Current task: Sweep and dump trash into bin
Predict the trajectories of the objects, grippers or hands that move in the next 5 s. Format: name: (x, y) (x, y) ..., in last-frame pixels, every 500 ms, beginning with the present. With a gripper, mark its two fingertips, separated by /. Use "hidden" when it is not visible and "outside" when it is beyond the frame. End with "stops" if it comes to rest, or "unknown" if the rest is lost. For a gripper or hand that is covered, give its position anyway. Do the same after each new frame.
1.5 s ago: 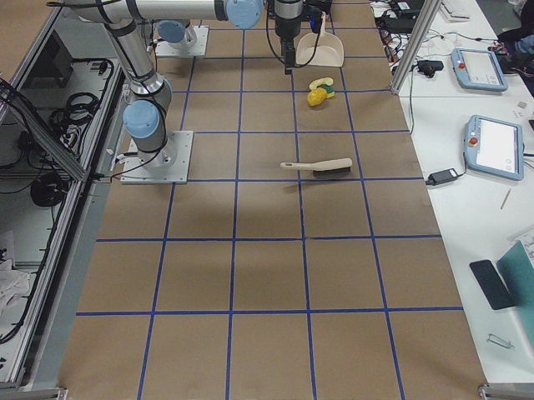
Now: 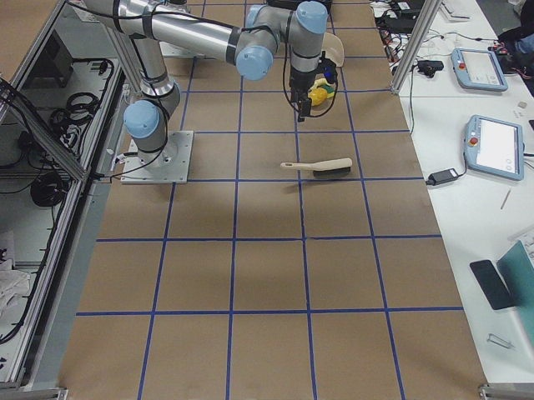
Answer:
cream hand brush with black bristles: (321, 168) (321, 168) (321, 168) (321, 168) (321, 168) (321, 168) (321, 168) (322, 167) (323, 166) (325, 163) (324, 146)
robot's left gripper: outside (328, 3)/(311, 6) (333, 13)/(316, 14) (333, 17)/(316, 17) (331, 18)/(315, 17) (329, 19)/(315, 19) (328, 22)/(315, 22) (327, 23)/(315, 23) stops
robot's right gripper: (294, 102)/(300, 121) (294, 132)/(304, 150) (298, 148)/(307, 167) (299, 153)/(304, 172) (295, 158)/(300, 175) (295, 161)/(299, 174) (295, 163)/(298, 173) (295, 163)/(297, 173) (296, 166)/(297, 171) (299, 163)/(300, 168) (302, 150)/(302, 156)

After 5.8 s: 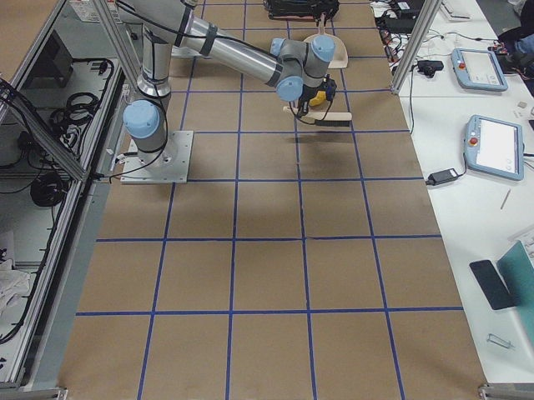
cream hand brush with black bristles: (323, 118) (317, 110) (312, 103) (313, 97) (316, 90) (318, 84) (319, 76) (320, 69) (320, 63) (321, 56) (322, 49)
yellow-orange lumpy toy food: (316, 97) (317, 96) (318, 94) (319, 90) (320, 84) (321, 77) (322, 69) (320, 62) (318, 55) stops
yellow and green sponge: (327, 91) (327, 91) (328, 91) (329, 87) (330, 82) (331, 76) (332, 68) (331, 63) (329, 58) stops
pale yellow curved toy food: hidden hidden (321, 82) (322, 79) (324, 75) (325, 70) (326, 62) (325, 57) (323, 53) stops
robot's right gripper: (299, 112)/(298, 117) (293, 99)/(292, 104) (288, 95)/(287, 100) (289, 92)/(288, 96) (294, 85)/(293, 89) (295, 79)/(295, 83) (297, 71)/(297, 75) (298, 64)/(297, 68) (298, 58)/(297, 62) (299, 51)/(298, 55) (301, 40)/(300, 44)

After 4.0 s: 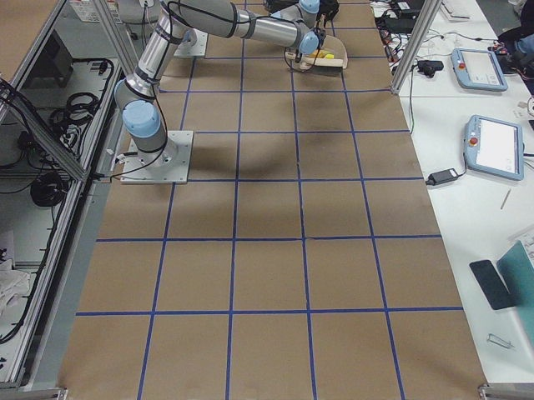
cream hand brush with black bristles: (320, 62) (321, 56) (323, 49) (324, 42) (331, 59) (338, 76) (338, 99) (334, 124) (330, 149) (329, 160) (328, 163)
beige dustpan: (324, 50) (323, 51) (323, 52) (322, 53) (324, 51) (326, 48) (322, 36) (317, 21) (311, 6) hidden hidden
robot's left gripper: (324, 28)/(318, 27) (324, 28)/(318, 28) (324, 28)/(318, 27) (323, 28)/(317, 28) (323, 28)/(317, 28) (324, 26)/(318, 26) (323, 15)/(317, 16) outside outside outside outside
robot's right gripper: (298, 58)/(297, 62) (299, 50)/(298, 54) (301, 40)/(300, 44) (302, 35)/(301, 39) (304, 39)/(303, 43) (314, 64)/(312, 68) (319, 101)/(319, 106) (314, 136)/(314, 142) (305, 148)/(306, 153) (300, 159)/(300, 164) (299, 162)/(300, 167)

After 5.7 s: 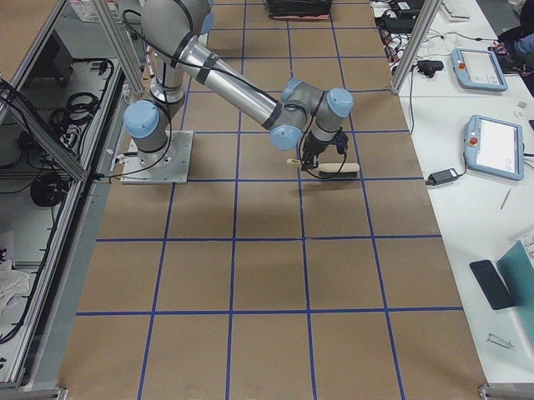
robot's right gripper: (302, 164)/(303, 170) (302, 163)/(303, 169) (302, 164)/(302, 169) (301, 163)/(302, 169) (302, 159)/(304, 172) (309, 150)/(311, 169) (310, 124)/(311, 143) (302, 84)/(303, 101) (293, 64)/(294, 82) (287, 60)/(290, 77) (287, 61)/(289, 78)

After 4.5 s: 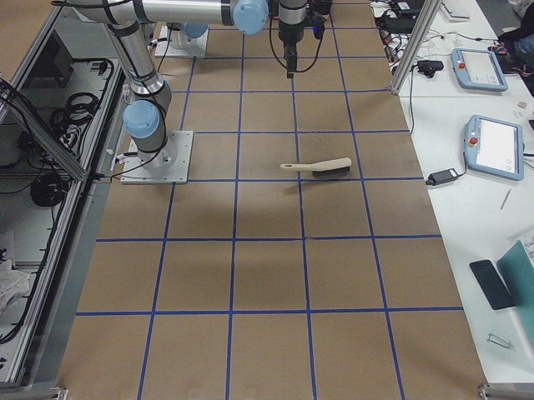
beige dustpan: hidden hidden hidden (321, 19) (322, 34) (322, 50) stops
robot's left gripper: outside outside outside outside (327, 19)/(321, 18) (327, 25)/(321, 24) (327, 25)/(321, 24) (327, 26)/(320, 25) (329, 19)/(317, 18) (328, 4)/(315, 6) outside

